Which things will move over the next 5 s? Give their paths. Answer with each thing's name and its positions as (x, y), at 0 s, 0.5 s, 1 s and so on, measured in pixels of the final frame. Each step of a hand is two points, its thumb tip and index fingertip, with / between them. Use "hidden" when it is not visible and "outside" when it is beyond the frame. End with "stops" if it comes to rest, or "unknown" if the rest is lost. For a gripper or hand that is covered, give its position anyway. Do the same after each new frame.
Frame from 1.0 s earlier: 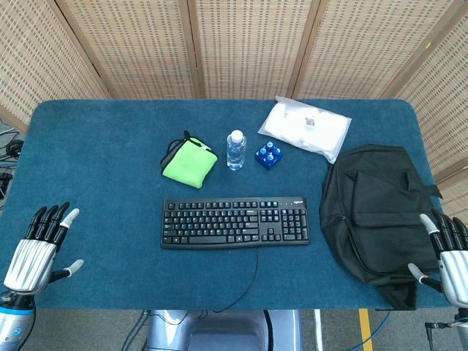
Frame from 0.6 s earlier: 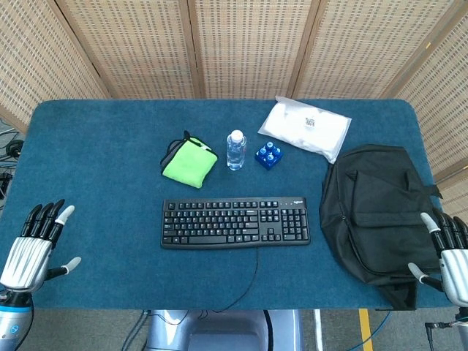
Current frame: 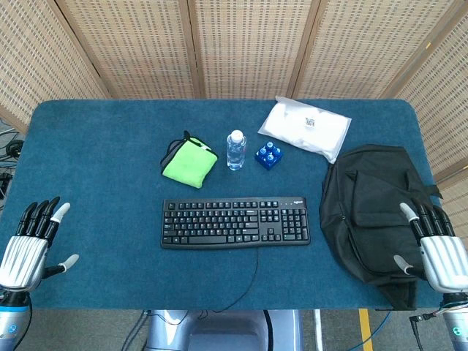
left robot hand: (78, 256)/(69, 204) (80, 257)/(73, 205) (81, 258)/(75, 207) (82, 259)/(76, 208) (83, 259)/(78, 208) stops
right robot hand: (395, 257)/(401, 204) (380, 240)/(382, 188) (355, 219)/(342, 188) (326, 229)/(312, 203) (311, 233)/(299, 210) (304, 232)/(294, 211) (302, 231)/(291, 211) (299, 230)/(289, 211) (297, 230)/(287, 211) stops

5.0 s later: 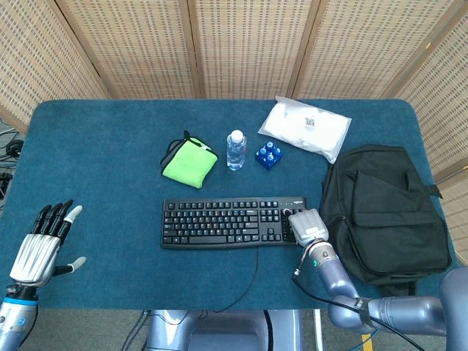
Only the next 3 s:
right robot hand: (295, 231)/(285, 211) (295, 231)/(285, 211) (295, 224)/(287, 205) (317, 216)/(304, 183) (361, 248)/(359, 203) (391, 263)/(397, 215) (398, 263)/(407, 215)

